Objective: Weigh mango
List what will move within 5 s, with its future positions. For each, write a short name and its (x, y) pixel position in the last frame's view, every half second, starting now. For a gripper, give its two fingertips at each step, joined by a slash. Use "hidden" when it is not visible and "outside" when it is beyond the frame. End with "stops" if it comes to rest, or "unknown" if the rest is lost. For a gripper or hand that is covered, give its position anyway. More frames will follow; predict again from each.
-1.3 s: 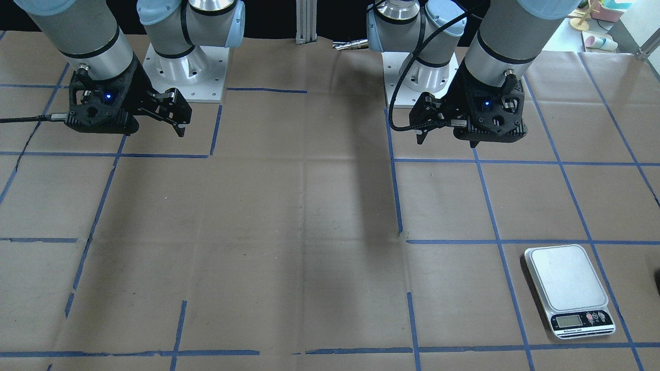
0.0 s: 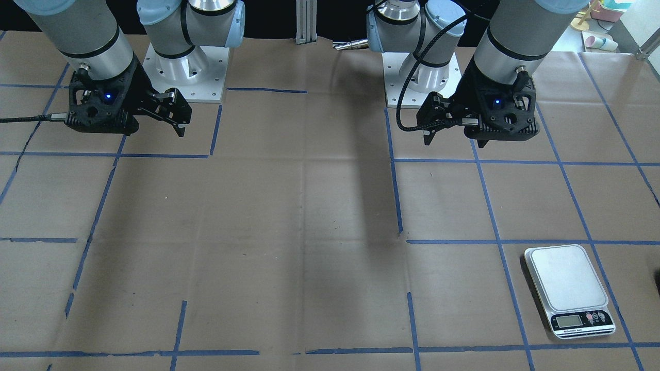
robot's left gripper: (476, 145)/(427, 142) (502, 150)/(454, 150) (587, 172)/(542, 174) outside/(630, 199) outside outside outside outside/(659, 283) outside/(655, 286) outside/(657, 288) outside

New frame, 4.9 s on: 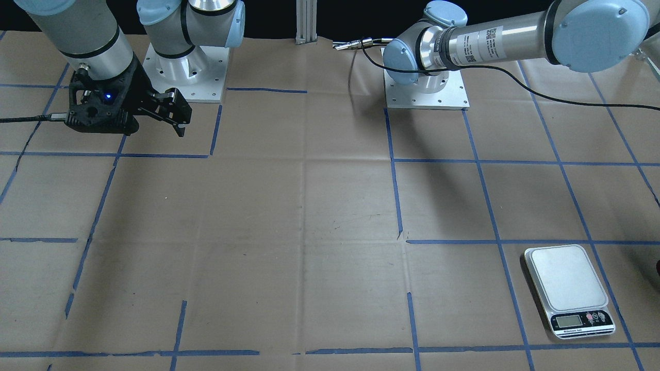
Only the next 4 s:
robot's left gripper: outside outside (657, 285)/(629, 285) (599, 276)/(573, 276) (586, 283)/(561, 284) (615, 282)/(577, 284) (613, 235)/(569, 239) (516, 187)/(467, 190) (468, 163)/(420, 164)

